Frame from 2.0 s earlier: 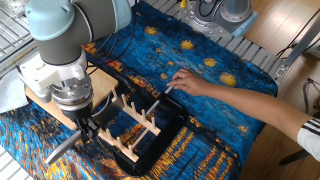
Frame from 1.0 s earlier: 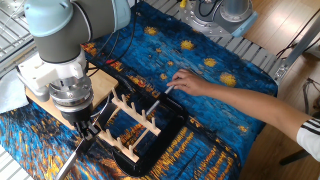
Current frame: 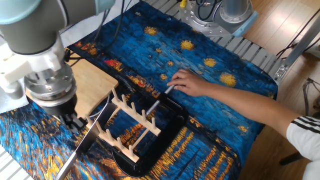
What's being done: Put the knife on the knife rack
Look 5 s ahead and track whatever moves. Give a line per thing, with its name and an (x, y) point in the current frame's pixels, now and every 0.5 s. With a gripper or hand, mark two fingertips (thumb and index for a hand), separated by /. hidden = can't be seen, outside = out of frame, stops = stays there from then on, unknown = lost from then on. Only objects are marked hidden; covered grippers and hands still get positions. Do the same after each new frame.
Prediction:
steel kitchen knife: (86, 138) (86, 138) (86, 138) (86, 138) (86, 138) (87, 138) (87, 134) (85, 129) (86, 122) (88, 120) (89, 120)
gripper: (76, 131)/(70, 126) (74, 144)/(66, 136) (78, 153)/(69, 144) (82, 152)/(75, 145) (85, 151)/(79, 145) (83, 148)/(82, 147) (81, 142)/(81, 142) (79, 134)/(79, 134) (81, 126)/(81, 126) (84, 124)/(84, 124) (85, 125)/(85, 124)

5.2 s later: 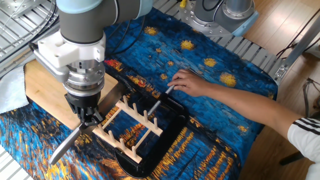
steel kitchen knife: (90, 120) (92, 122) (94, 123) (95, 123) (95, 124) (94, 128) stops
human hand: (174, 89)/(167, 85) (174, 89)/(167, 85) (174, 89)/(167, 85) (174, 89)/(167, 85) (174, 89)/(167, 85) (174, 89)/(168, 85) (174, 89)/(168, 85) (174, 89)/(168, 85) (174, 89)/(168, 85) (174, 89)/(168, 85) (193, 116)/(191, 110)
gripper: (86, 125)/(86, 125) (88, 127)/(88, 127) (90, 127)/(90, 127) (92, 128)/(91, 127) (96, 130)/(91, 125) (98, 130)/(91, 124) (97, 126)/(91, 121) (90, 117)/(85, 112) (66, 104)/(62, 100) (54, 100)/(52, 98) (54, 96)/(54, 96)

